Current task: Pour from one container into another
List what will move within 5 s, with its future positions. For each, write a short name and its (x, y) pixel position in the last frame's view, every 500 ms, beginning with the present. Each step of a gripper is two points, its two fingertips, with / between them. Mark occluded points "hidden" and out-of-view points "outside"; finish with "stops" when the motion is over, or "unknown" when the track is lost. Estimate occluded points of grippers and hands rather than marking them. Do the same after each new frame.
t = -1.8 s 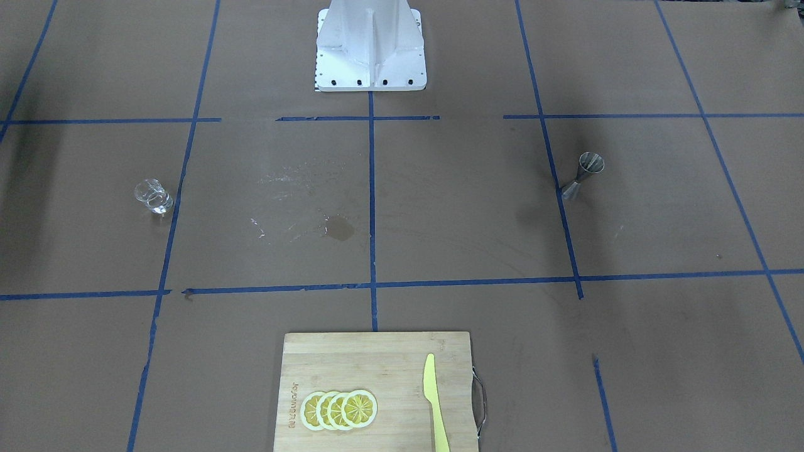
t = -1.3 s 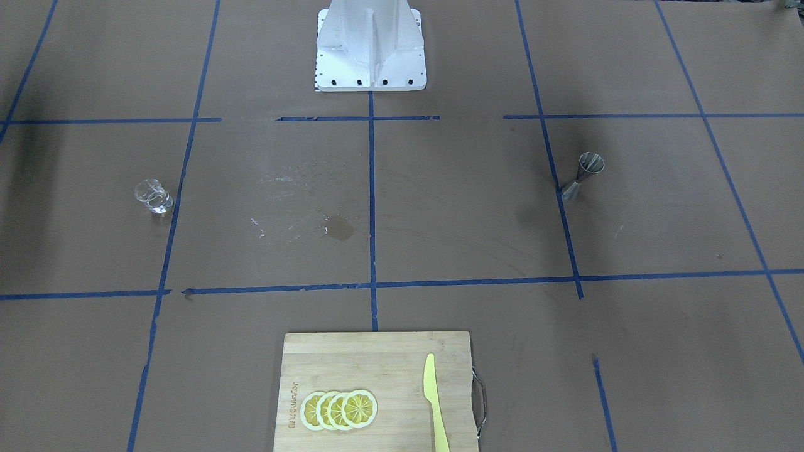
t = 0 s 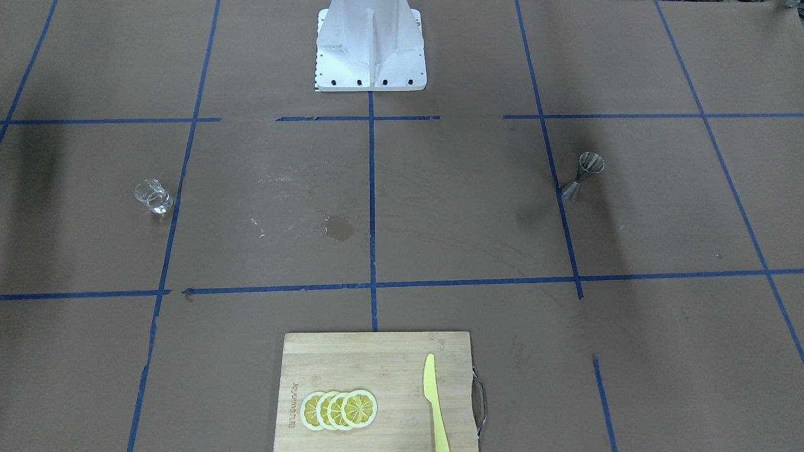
robot's left gripper: outside outside/(792, 193) (741, 205)/(684, 185) (680, 178)/(626, 163) (650, 167)/(599, 159) (635, 169)/(590, 160) (624, 167)/(580, 158) (620, 169)/(577, 161) (609, 173)/(567, 166) (607, 178)/(566, 172) (597, 185)/(559, 179)

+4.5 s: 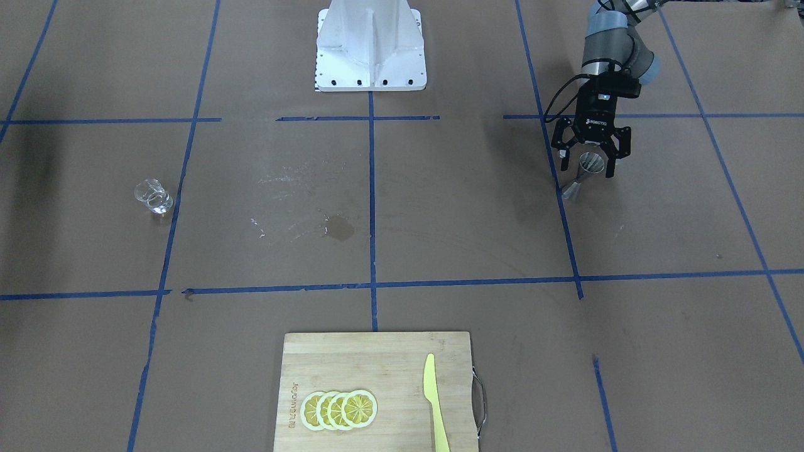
steel double-cone jigger: (584, 175) (584, 175) (584, 175) (585, 175) (587, 175) (589, 175) (573, 169) (556, 164) (539, 158) (474, 161) (418, 178)
robot's left gripper: (607, 179)/(565, 172) (596, 185)/(559, 179) (594, 187)/(568, 183) (595, 187)/(569, 183) (594, 189)/(572, 185) (589, 189)/(579, 187) (589, 179)/(579, 177) (571, 170)/(561, 167) (536, 174)/(529, 168) (466, 176)/(460, 168) (399, 201)/(395, 192)

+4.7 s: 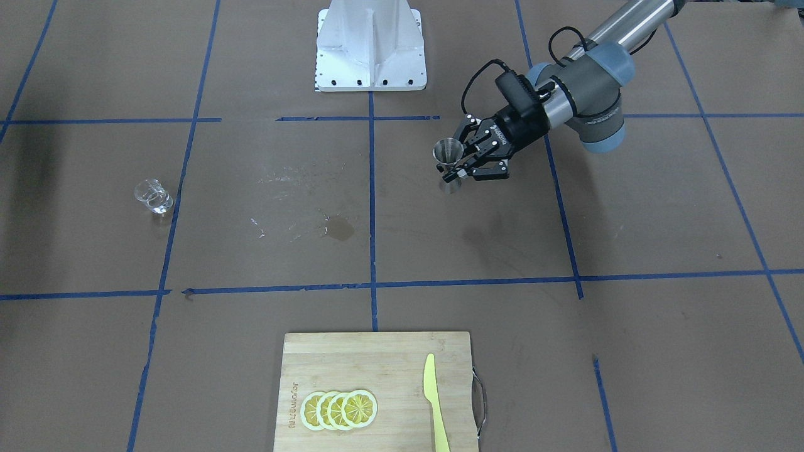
steel double-cone jigger: (451, 162) (404, 185) (358, 207) (354, 198) (356, 192) (361, 188) (366, 184) (367, 180) stops
robot's left gripper: (442, 180)/(437, 172) (385, 211)/(381, 202) (356, 221)/(352, 212) (351, 212)/(349, 203) (356, 213)/(354, 204) (363, 215)/(359, 205) (363, 199)/(360, 189) stops
robot's right gripper: outside outside outside outside outside outside (50, 139)/outside (102, 147)/(48, 150) (147, 162)/(96, 162) (165, 169)/(116, 167) (166, 185)/(118, 184)

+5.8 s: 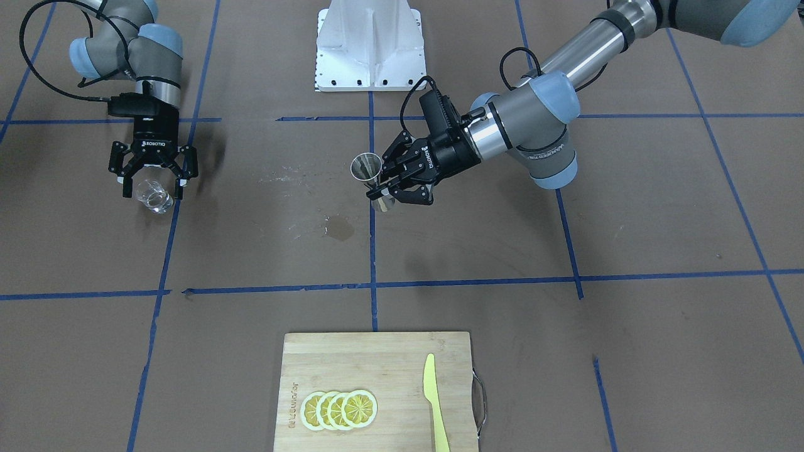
small clear glass cup: (153, 197) (152, 196) (151, 194) (152, 192) (155, 190) (169, 187) (196, 184) (223, 181) (248, 178) (269, 175) (290, 172)
robot's right gripper: (176, 202)/(128, 199) (169, 207)/(123, 203) (165, 211)/(128, 208) (161, 212)/(132, 210) (161, 211)/(135, 210) (173, 200)/(146, 199) (171, 196)/(141, 196) (219, 196)/(188, 199) (280, 197)/(247, 201) (298, 194)/(262, 198) (311, 195)/(275, 197)

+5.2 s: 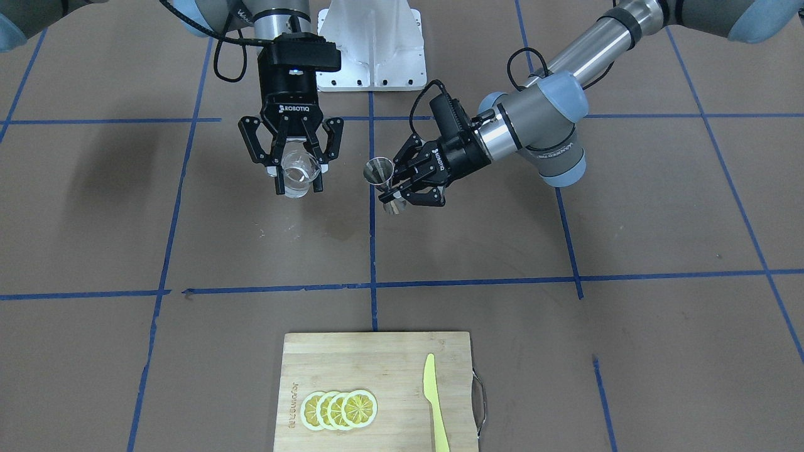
small clear glass cup: (299, 171) (313, 164) (322, 160) (328, 157) (329, 157) stops
robot's right gripper: (313, 194)/(278, 196) (326, 185)/(294, 187) (336, 178)/(305, 180) (341, 177)/(311, 179) (340, 178)/(311, 180) (342, 179)/(313, 179) (342, 182)/(314, 182) (347, 187)/(320, 186) (345, 187)/(321, 184) stops

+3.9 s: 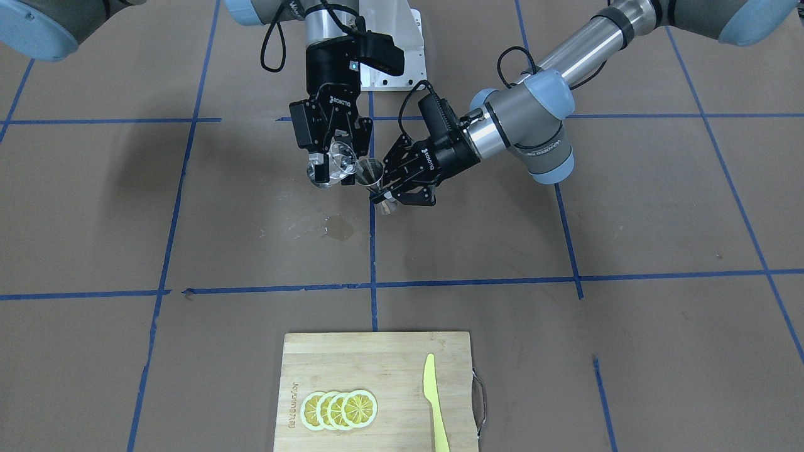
robot's right gripper: (345, 187)/(320, 184) (343, 185)/(322, 180) (341, 184)/(322, 178) (341, 182)/(323, 176) (340, 182)/(323, 175) (340, 181)/(325, 174) (340, 180)/(326, 173) (341, 181)/(327, 174) stops

